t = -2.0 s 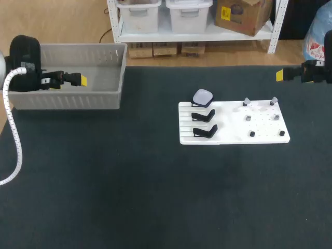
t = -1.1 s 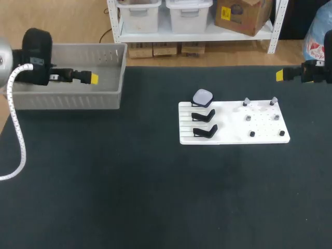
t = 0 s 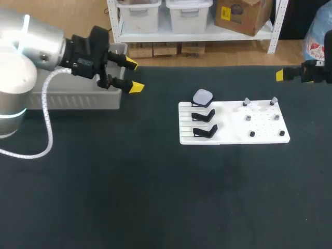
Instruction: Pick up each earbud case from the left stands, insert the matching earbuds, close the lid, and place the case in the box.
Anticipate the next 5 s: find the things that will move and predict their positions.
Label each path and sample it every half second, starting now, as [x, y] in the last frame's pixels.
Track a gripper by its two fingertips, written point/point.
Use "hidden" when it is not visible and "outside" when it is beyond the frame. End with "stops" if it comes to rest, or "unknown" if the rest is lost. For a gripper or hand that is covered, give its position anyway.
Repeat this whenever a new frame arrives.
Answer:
robot's left gripper: [136, 67]/[141, 87] [141, 66]/[144, 85] [147, 72]/[149, 93] [168, 77]/[168, 97] [176, 83]/[176, 101] [186, 89]/[186, 104] [192, 91]/[192, 104] [194, 94]/[194, 103] [197, 95]/[196, 104] [198, 96]/[198, 104] [199, 96]/[199, 104]

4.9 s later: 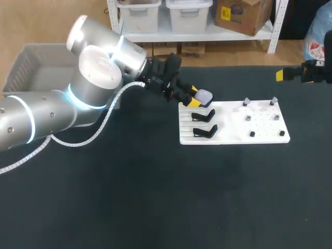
lavender earbud case: [203, 97] [203, 97] [204, 91] [199, 76] [193, 74] [187, 79] [187, 81] [190, 87] stops
robot's left gripper: [199, 96]/[199, 104] [200, 96]/[200, 103] [201, 95]/[201, 100] [196, 74]/[196, 79] [194, 74]/[193, 80] [185, 79]/[184, 85] [185, 81]/[185, 87] [188, 87]/[188, 93] stops
robot's right gripper: [278, 78]/[302, 79] [278, 78]/[302, 79] [278, 78]/[302, 79] [278, 78]/[302, 79] [278, 78]/[302, 79] [278, 78]/[302, 79] [274, 82]/[298, 83] [253, 99]/[275, 97] [216, 103]/[239, 98] [196, 99]/[217, 95] [192, 96]/[213, 94]

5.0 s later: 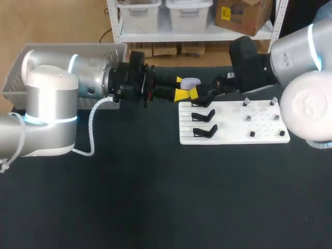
robot's right gripper: [192, 96]/[213, 94] [193, 93]/[213, 92] [195, 87]/[214, 86] [204, 84]/[225, 77] [236, 100]/[262, 91] [258, 104]/[286, 91] [263, 105]/[288, 93] [268, 104]/[283, 97] [270, 105]/[282, 99] stops

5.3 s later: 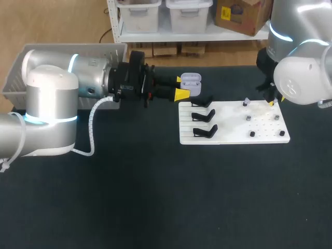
lavender earbud case: [191, 85] [191, 85] [191, 85] [191, 88] [192, 93] [193, 99] [196, 99] [196, 100] [196, 101] stops
lavender earbud: [274, 100] [274, 98] [269, 99] [258, 102] [249, 104] [242, 103] [230, 100] [230, 100] [219, 98] [209, 96] [201, 95]
robot's left gripper: [189, 86]/[189, 92] [189, 86]/[189, 92] [189, 86]/[189, 92] [189, 86]/[189, 93] [190, 98]/[189, 105] [193, 101]/[192, 107] [195, 101]/[194, 107] [195, 101]/[194, 107] [195, 101]/[194, 107] [196, 103]/[196, 110] [196, 103]/[195, 110]
robot's right gripper: [271, 104]/[279, 100] [272, 103]/[277, 101] [265, 101]/[271, 99] [249, 105]/[256, 104] [250, 107]/[257, 106] [239, 106]/[246, 106] [226, 101]/[233, 102] [227, 101]/[234, 102] [215, 96]/[221, 98] [204, 96]/[211, 98] [199, 95]/[205, 98]

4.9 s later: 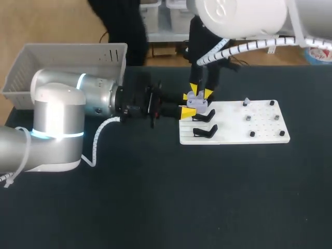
lavender earbud: [201, 95] [200, 95] [200, 97] [201, 100] stops
robot's right gripper: [200, 96]/[206, 98] [199, 96]/[205, 98] [199, 97]/[205, 99] [199, 98]/[205, 101] [190, 99]/[204, 104] [216, 100]/[233, 102] [242, 95]/[258, 99] [244, 103]/[259, 105] [244, 102]/[259, 105] [242, 102]/[255, 105] [243, 103]/[253, 106]

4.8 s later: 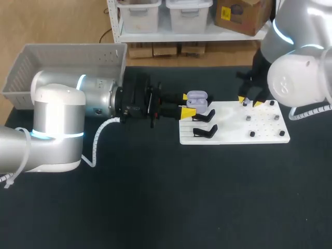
lavender earbud: [247, 101] [247, 101] [242, 95] [238, 89] [233, 84] [205, 94] [197, 96] [196, 97] [194, 98] stops
robot's right gripper: [242, 102]/[253, 105] [243, 103]/[252, 105] [245, 102]/[249, 103] [241, 91]/[246, 92] [230, 85]/[236, 86] [202, 95]/[208, 95] [194, 98]/[200, 97] [191, 98]/[197, 97] [190, 99]/[196, 98] stops

